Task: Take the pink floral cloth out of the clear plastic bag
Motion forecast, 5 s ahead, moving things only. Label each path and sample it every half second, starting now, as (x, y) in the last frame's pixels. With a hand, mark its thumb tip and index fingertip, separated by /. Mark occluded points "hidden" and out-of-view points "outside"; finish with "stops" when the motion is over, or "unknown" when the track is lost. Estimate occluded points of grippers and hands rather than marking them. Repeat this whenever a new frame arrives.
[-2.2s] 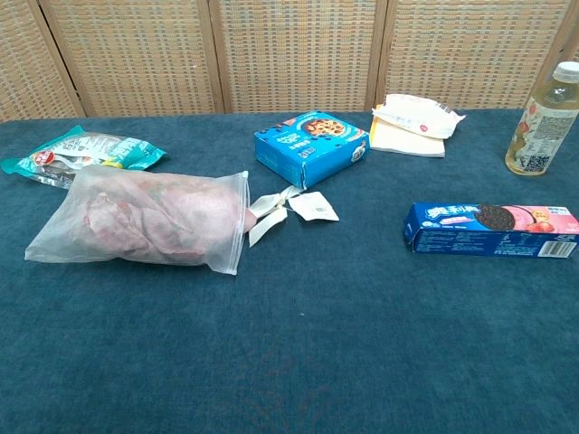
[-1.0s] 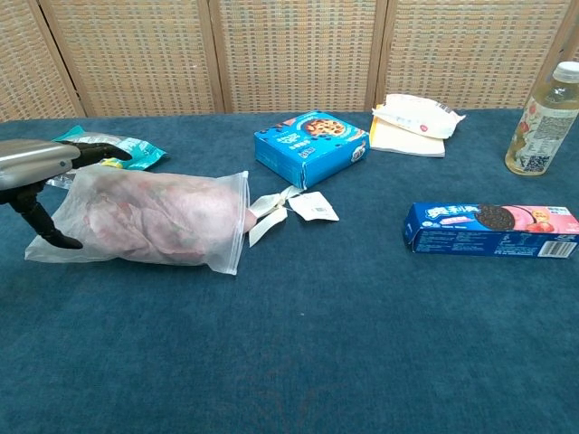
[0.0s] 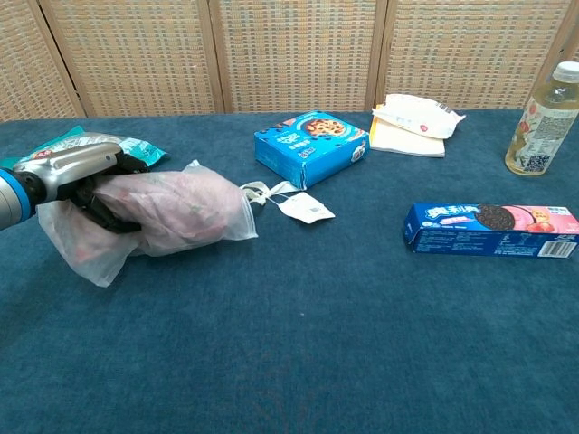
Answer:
clear plastic bag: (145, 215) (196, 137) (257, 108) (305, 98) (340, 95) (363, 90) (373, 86) (377, 81) (375, 85) (337, 89) (294, 123)
pink floral cloth: (151, 214) (202, 132) (262, 102) (308, 92) (342, 89) (363, 85) (369, 83) (373, 80) (371, 81) (339, 84) (303, 117)
left robot hand: (140, 227)/(154, 179) (184, 159)/(188, 99) (240, 141)/(234, 75) (280, 137)/(272, 68) (312, 137)/(304, 68) (330, 129)/(322, 59) (339, 125)/(330, 54) (343, 123)/(332, 51) (336, 131)/(329, 50) (286, 137)/(295, 33) (230, 161)/(253, 61)
right robot hand: outside outside outside outside (513, 30)/(495, 3) (468, 41)/(449, 10) (446, 43)/(422, 12) (428, 45)/(406, 13) (414, 49)/(395, 17) (391, 52)/(374, 24) (362, 94)/(347, 62)

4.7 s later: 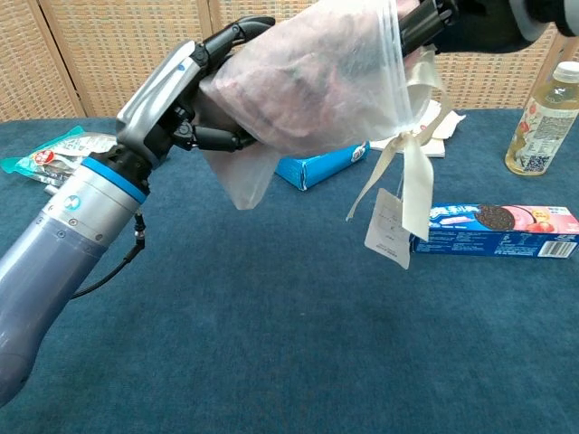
clear plastic bag: (313, 89) (282, 145) (315, 201) (326, 215) (327, 219) (327, 220) (327, 218) (327, 218) (302, 208) (210, 185) (65, 179)
pink floral cloth: (318, 84) (293, 139) (320, 194) (329, 210) (330, 214) (330, 214) (330, 213) (331, 212) (336, 195) (363, 160) (385, 184)
left robot hand: (255, 138)/(274, 22) (214, 176)/(239, 87) (176, 187)/(206, 110) (175, 196)/(214, 142) (210, 215)/(246, 180) (235, 230)/(272, 198) (237, 237)/(272, 201) (236, 236)/(269, 198) (210, 213)/(234, 180) (147, 171)/(157, 146) outside
right robot hand: (379, 52)/(362, 26) (351, 122)/(337, 86) (376, 165)/(357, 128) (390, 178)/(369, 141) (394, 184)/(373, 147) (398, 184)/(377, 147) (397, 182)/(376, 145) (399, 181)/(379, 145) (408, 167)/(397, 131) (436, 131)/(441, 98) (470, 118)/(483, 83)

